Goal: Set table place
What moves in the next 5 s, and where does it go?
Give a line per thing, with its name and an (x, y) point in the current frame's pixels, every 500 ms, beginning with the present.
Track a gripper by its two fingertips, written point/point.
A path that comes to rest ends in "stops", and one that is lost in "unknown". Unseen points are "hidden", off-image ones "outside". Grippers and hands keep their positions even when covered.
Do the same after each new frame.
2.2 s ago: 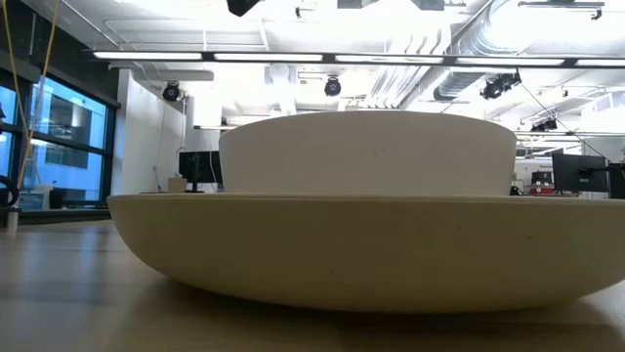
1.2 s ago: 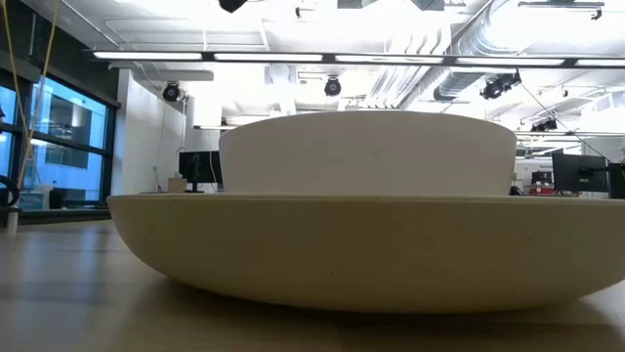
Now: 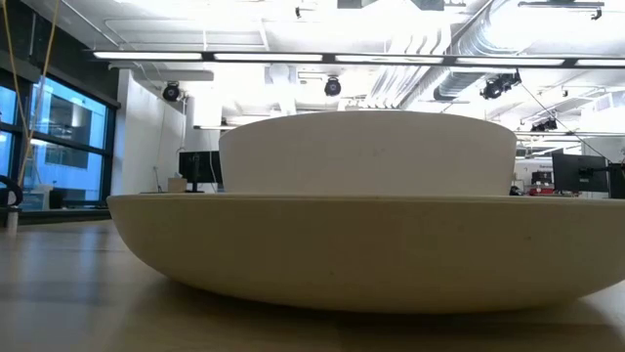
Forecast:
fork with red handle: hidden hidden hidden hidden hidden hidden hidden (576, 26) (562, 75) (543, 132) (518, 138)
robot's right gripper: outside outside outside outside outside (568, 57)/(576, 62) (551, 71)/(557, 74) (541, 35)/(547, 38) (537, 89)/(544, 92) (517, 121)/(523, 124) (497, 110)/(502, 113)

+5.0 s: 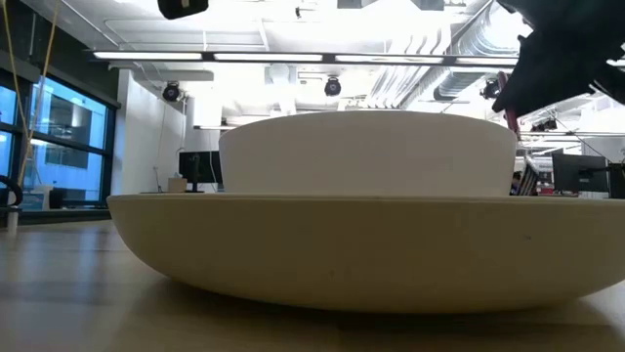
robot's left gripper: outside outside outside outside (212, 1)/outside (212, 1)/outside outside outside (204, 1)/outside outside (197, 2)/outside
robot's right gripper: (497, 111)/(501, 115) (492, 107)/(497, 111) (496, 116)/(501, 119) (509, 113)/(515, 117) (523, 112)/(533, 121) (527, 110)/(537, 120) outside (573, 96)/(590, 105) (580, 182)/(593, 188) (549, 198)/(558, 202) (557, 220)/(564, 224)

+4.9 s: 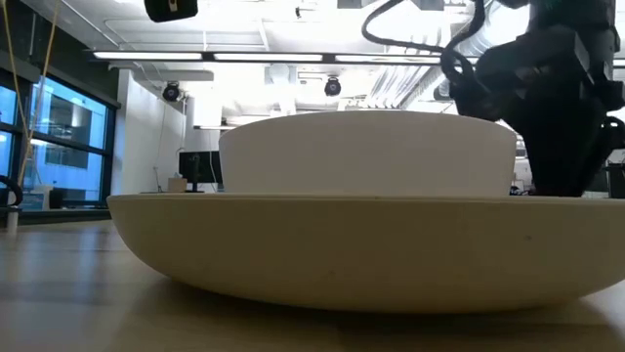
robot's right gripper: (552, 214)/(560, 217) (567, 246)/(574, 248) (578, 253)/(585, 254) (578, 253)/(589, 255) (614, 258)/outside (621, 257)/outside outside outside outside outside outside

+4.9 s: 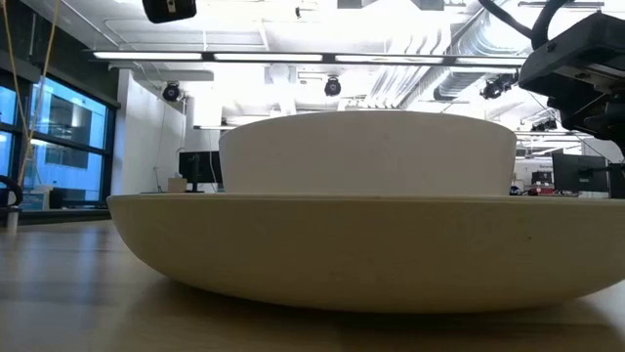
robot's left gripper: (192, 4)/outside (192, 4)/outside (187, 7)/outside (187, 8)/outside (183, 28)/(189, 12) (172, 113)/(180, 109) (151, 156)/(163, 152) (149, 188)/(164, 183) (147, 179)/(162, 175) (168, 181)/(182, 174) (181, 197)/(193, 192)
robot's right gripper: outside outside outside (472, 1)/(479, 16) outside outside outside outside outside outside outside

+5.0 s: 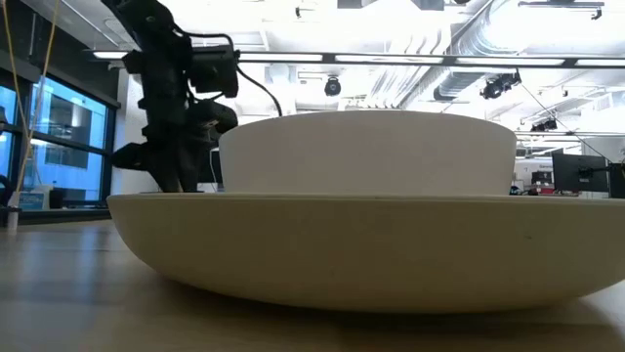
robot's left gripper: (181, 197)/(193, 192) (186, 200)/(198, 195) (191, 215)/(202, 211) (189, 220)/(199, 217) (190, 220)/(196, 218) (171, 221)/(177, 221) (171, 221)/(177, 221) (189, 210)/(195, 209) (178, 217)/(183, 216) (203, 205)/(209, 204) (197, 218)/(202, 217)

